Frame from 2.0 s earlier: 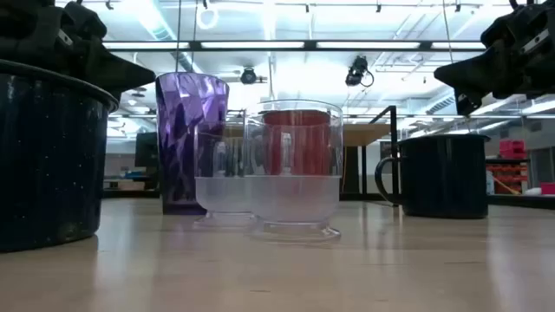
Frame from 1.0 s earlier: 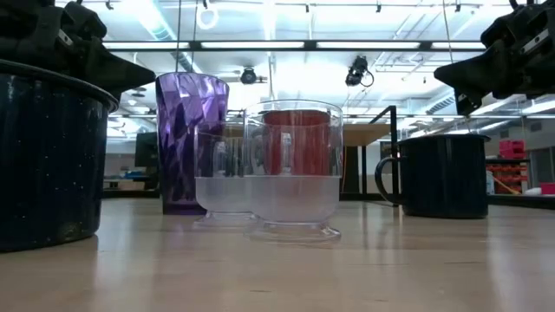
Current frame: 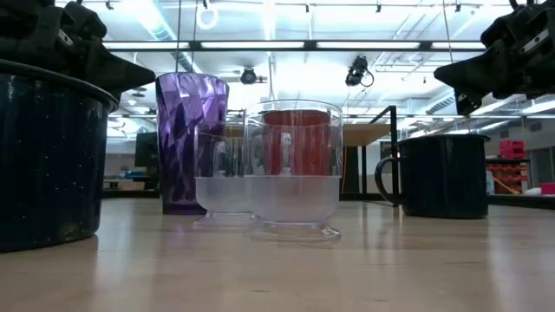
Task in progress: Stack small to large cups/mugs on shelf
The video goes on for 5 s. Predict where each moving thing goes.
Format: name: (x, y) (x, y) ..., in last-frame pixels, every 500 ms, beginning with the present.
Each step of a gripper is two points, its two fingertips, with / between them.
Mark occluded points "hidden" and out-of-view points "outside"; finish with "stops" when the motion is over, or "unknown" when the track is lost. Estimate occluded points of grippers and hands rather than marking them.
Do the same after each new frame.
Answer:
robot's left gripper: (155, 78)/(154, 76) (156, 70)/(155, 68) (156, 50)/(155, 48) (152, 18)/(151, 16) (157, 25)/(157, 24) (156, 38)/(155, 35) (158, 70)/(157, 61) (173, 84)/(177, 72) (178, 97)/(185, 86) (178, 112)/(185, 105) (182, 116)/(184, 114)
robot's right gripper: (434, 75)/(433, 76) (434, 75)/(433, 76) (434, 75)/(433, 76) (433, 66)/(432, 68) (433, 44)/(432, 47) (428, 39)/(427, 42) (412, 72)/(411, 74) (410, 55)/(409, 57) (397, 60)/(397, 62) stops

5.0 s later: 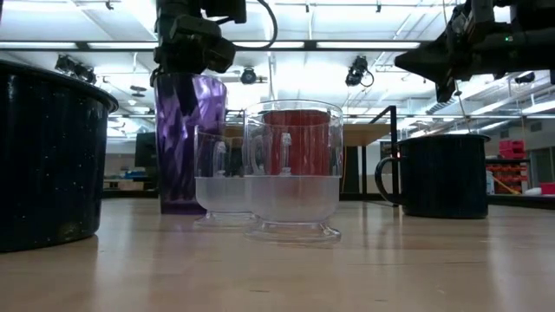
purple faceted tumbler: (190, 143) (188, 143) (187, 102) (199, 66) (209, 55) (218, 70) (215, 74) (212, 77) stops
robot's left gripper: (182, 116)/(184, 114) (182, 114)/(182, 114) (185, 76)/(185, 76) (190, 50)/(190, 50) (199, 42)/(199, 42) (206, 55)/(207, 55) (203, 62)/(203, 62) stops
robot's right gripper: (393, 62)/(393, 64) (393, 62)/(393, 64) (393, 62)/(393, 64) (393, 62)/(393, 64) (393, 62)/(393, 64) (393, 63)/(393, 65) (393, 63)/(393, 65) (354, 73)/(355, 74) (298, 83)/(300, 85) (257, 82)/(267, 91) (232, 80)/(241, 91)

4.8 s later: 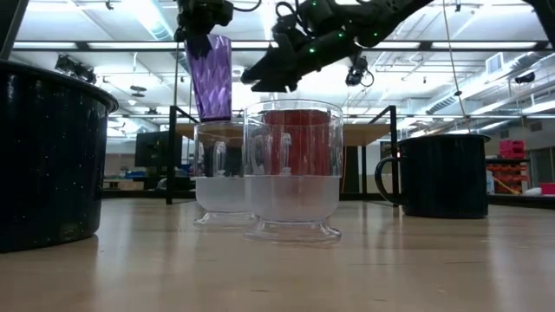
robot's left gripper: (203, 60)/(204, 60) (204, 60)/(204, 60) (205, 60)/(205, 60) (204, 61)/(206, 59) (202, 52)/(208, 46) outside outside outside (173, 0)/outside stops
robot's right gripper: (241, 76)/(249, 88) (218, 90)/(227, 100) (203, 90)/(213, 98) (203, 88)/(212, 96) (205, 89)/(214, 97) (207, 85)/(216, 95) (202, 73)/(212, 88) (200, 77)/(211, 91) (195, 87)/(208, 100) (194, 87)/(208, 100) (195, 92)/(209, 105)

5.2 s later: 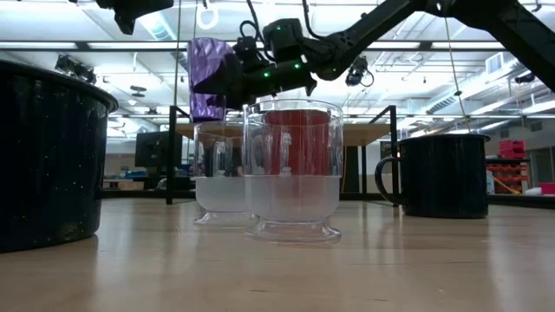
robot's left gripper: (172, 3)/outside (172, 5)/outside (172, 5)/outside (172, 5)/outside (172, 5)/outside (172, 6)/outside (166, 5)/outside (159, 21)/(153, 6) (157, 27)/(150, 12) (157, 27)/(151, 12) (159, 21)/(152, 7)
robot's right gripper: (195, 89)/(208, 102) (204, 91)/(215, 104) (223, 95)/(233, 106) (226, 101)/(239, 108) (220, 92)/(234, 101) (221, 94)/(235, 102) (221, 94)/(236, 101) (241, 91)/(250, 101) (257, 63)/(253, 82) (297, 75)/(286, 92) (341, 93)/(311, 99)

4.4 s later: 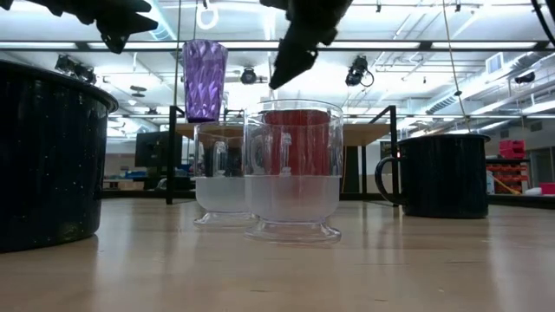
red mug: (295, 159) (295, 159) (295, 159) (295, 159) (298, 159) (273, 125) (254, 70) (268, 71) (290, 86) (299, 90) (297, 91)
robot's right gripper: (281, 68)/(275, 88) (341, 92)/(311, 100) (339, 113)/(314, 112) (335, 128)/(322, 127) (324, 126)/(322, 125) (296, 93)/(295, 93) (272, 35)/(272, 35) (273, 39)/(272, 39) (294, 60)/(294, 60) (305, 67)/(305, 67) (305, 70)/(304, 70)

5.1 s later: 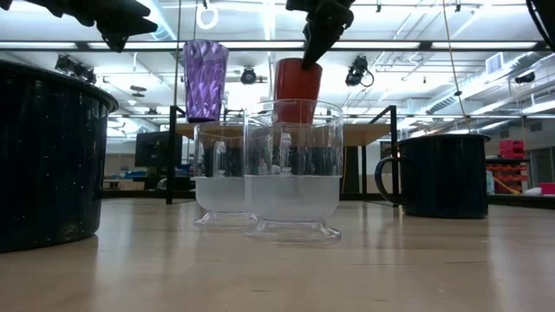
red mug: (297, 91) (296, 91) (295, 92) (295, 92) (293, 92) (283, 92) (275, 92) (269, 92) (263, 91) stops
robot's right gripper: (305, 70)/(304, 70) (296, 65)/(295, 67) (312, 46)/(310, 49) (334, 87)/(334, 90) (320, 106)/(320, 108) (305, 100)/(306, 102) (296, 93)/(297, 97) (291, 89)/(292, 92) (285, 84)/(286, 88) (284, 83)/(285, 87) (286, 110)/(287, 113)

